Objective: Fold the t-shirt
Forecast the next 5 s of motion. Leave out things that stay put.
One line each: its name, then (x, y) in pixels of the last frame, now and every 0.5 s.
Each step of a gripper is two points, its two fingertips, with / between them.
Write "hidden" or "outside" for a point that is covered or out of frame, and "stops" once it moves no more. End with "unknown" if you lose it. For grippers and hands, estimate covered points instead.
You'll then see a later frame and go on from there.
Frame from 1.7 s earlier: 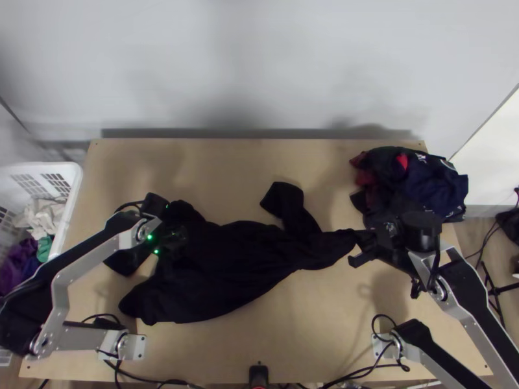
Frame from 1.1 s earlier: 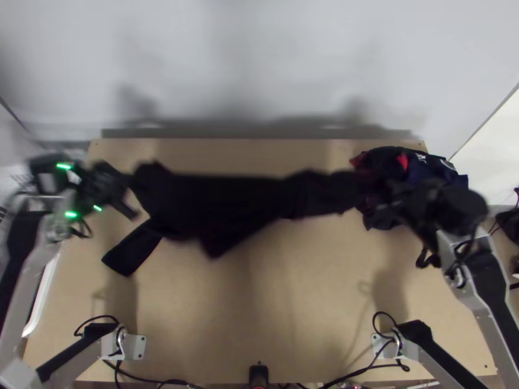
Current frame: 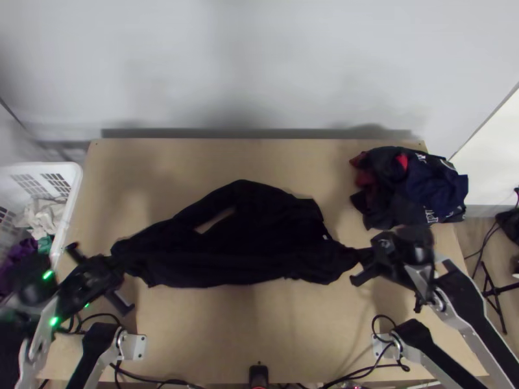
black long-sleeved shirt: (242, 243) (239, 247) (236, 252) (234, 254) (234, 254) (234, 254) (234, 254) (234, 254) (234, 254) (234, 254) (234, 249)
robot's left gripper: (140, 254)/(140, 254) (168, 299)/(168, 299) (156, 271)/(164, 300) (134, 243)/(147, 264) (136, 240)/(150, 256) (139, 243)/(153, 258) (135, 247)/(148, 262) (155, 232)/(166, 247) (168, 235)/(176, 247) (171, 235)/(175, 241) (172, 230)/(172, 230)
robot's right gripper: (353, 252)/(353, 252) (342, 278)/(342, 277) (332, 275)/(350, 257) (320, 227)/(342, 213) (286, 198)/(304, 184) (283, 204)/(299, 190) (283, 209)/(297, 196) (280, 216)/(293, 202) (280, 216)/(292, 203) (282, 214)/(289, 205) (286, 195)/(286, 195)

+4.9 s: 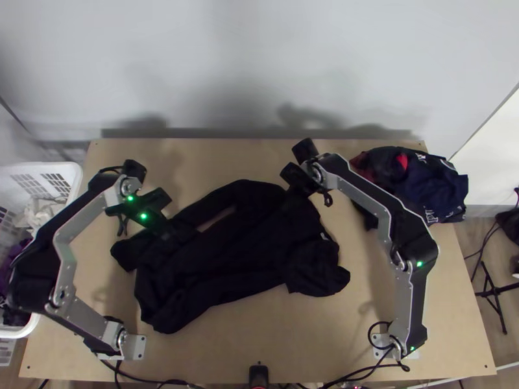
black long-sleeved shirt: (234, 254) (232, 224) (221, 171) (231, 176) (235, 229) (230, 195) (226, 161) (229, 173) (238, 215) (242, 235) (244, 241)
robot's left gripper: (173, 234)/(173, 234) (162, 214)/(162, 214) (57, 124)/(57, 124) (84, 173)/(84, 173) (99, 192)/(99, 192) (96, 133)/(96, 133) (95, 91)/(95, 91) (141, 220)/(141, 220) (148, 275)/(148, 275) (148, 290)/(149, 291) (144, 296)/(151, 311)
robot's right gripper: (285, 200)/(285, 199) (294, 175)/(295, 175) (343, 94)/(344, 94) (354, 164)/(355, 163) (359, 196)/(360, 196) (345, 132)/(346, 132) (358, 85)/(359, 85) (337, 209)/(338, 209) (342, 270)/(342, 270) (345, 290)/(345, 290) (346, 303)/(347, 299)

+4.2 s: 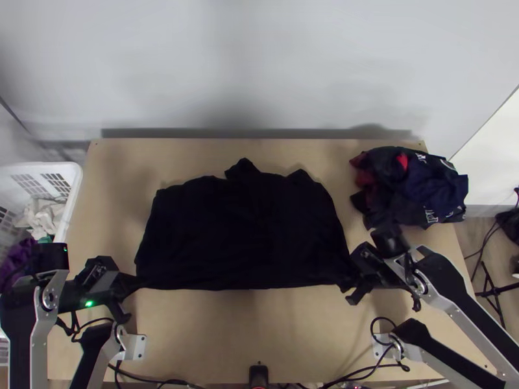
black long-sleeved shirt: (242, 232) (243, 238) (244, 243) stops
robot's left gripper: (146, 283)/(146, 283) (147, 293)/(150, 298) (141, 290)/(151, 314) (115, 242)/(133, 262) (117, 202)/(135, 218) (138, 180)/(154, 196) (137, 167)/(154, 182) (136, 170)/(154, 184) (126, 171)/(144, 185) (119, 175)/(137, 190) (116, 179)/(135, 193)
robot's right gripper: (344, 279)/(345, 279) (345, 296)/(346, 296) (346, 314)/(356, 295) (353, 299)/(368, 272) (334, 242)/(357, 222) (310, 210)/(333, 193) (274, 189)/(292, 173) (266, 193)/(282, 176) (257, 195)/(270, 180) (256, 187)/(261, 182) (259, 175)/(259, 174)

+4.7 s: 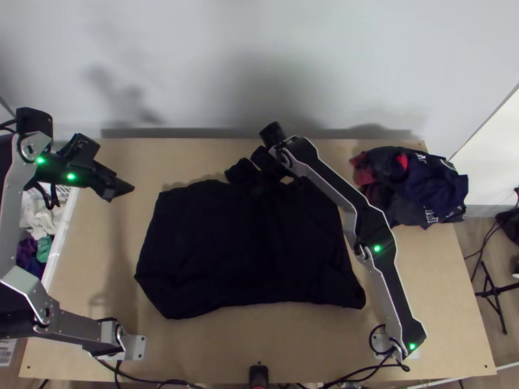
robot's left gripper: (116, 177)/(135, 191) (117, 179)/(136, 194) (116, 183)/(135, 199) (106, 189)/(126, 206) (105, 193)/(125, 211) (107, 197)/(127, 215) (111, 200)/(131, 218) (115, 198)/(135, 217) (134, 188)/(149, 205) (147, 185)/(159, 199) (163, 186)/(173, 200)
robot's right gripper: (257, 183)/(258, 182) (258, 172)/(258, 172) (230, 193)/(230, 192) (199, 244)/(199, 244) (180, 259)/(180, 259) (166, 254)/(166, 254) (189, 281)/(192, 266) (206, 264)/(217, 235) (280, 195)/(301, 178) (313, 190)/(335, 179) (310, 194)/(331, 184)

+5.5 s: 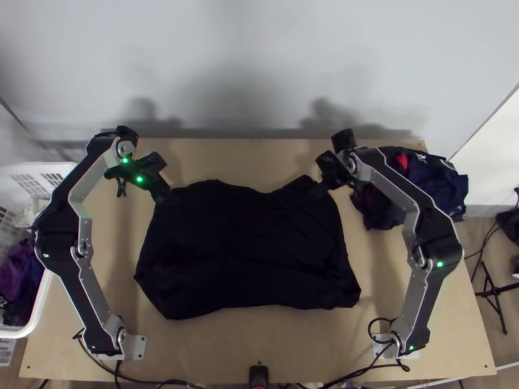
black long-sleeved shirt: (244, 249) (244, 249) (244, 249) (244, 249) (244, 247) (243, 244) (244, 245) (246, 257) (248, 264) stops
robot's left gripper: (169, 190)/(177, 204) (171, 192)/(179, 205) (170, 188)/(178, 202) (175, 197)/(178, 203) (175, 197)/(175, 197) (169, 183)/(169, 183) (159, 197)/(159, 197) (158, 233)/(158, 233) (151, 248)/(151, 248) (156, 262)/(156, 262) (157, 248)/(161, 268)
robot's right gripper: (305, 194)/(322, 185) (302, 195)/(317, 187) (298, 197)/(313, 189) (300, 195)/(306, 191) (301, 189)/(301, 189) (310, 175)/(310, 175) (320, 185)/(320, 185) (320, 226)/(320, 226) (327, 250)/(327, 250) (331, 266)/(331, 265) (326, 274)/(339, 260)

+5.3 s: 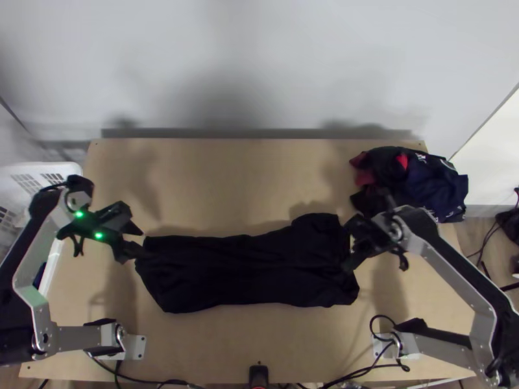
robot's left gripper: (142, 235)/(150, 256) (137, 239)/(146, 260) (142, 238)/(152, 260) (152, 240)/(161, 263) (154, 243)/(163, 266) (154, 243)/(163, 267) (167, 247)/(174, 272) (169, 247)/(176, 272) (168, 247)/(175, 272) (171, 251)/(178, 276) (182, 253)/(188, 278)
robot's right gripper: (335, 265)/(353, 249) (344, 257)/(364, 242) (316, 239)/(335, 224) (288, 231)/(303, 214) (289, 235)/(301, 219) (296, 222)/(299, 218) (297, 224)/(302, 217) (294, 223)/(302, 214) (296, 224)/(299, 221) (300, 208)/(300, 208) (306, 215)/(306, 215)

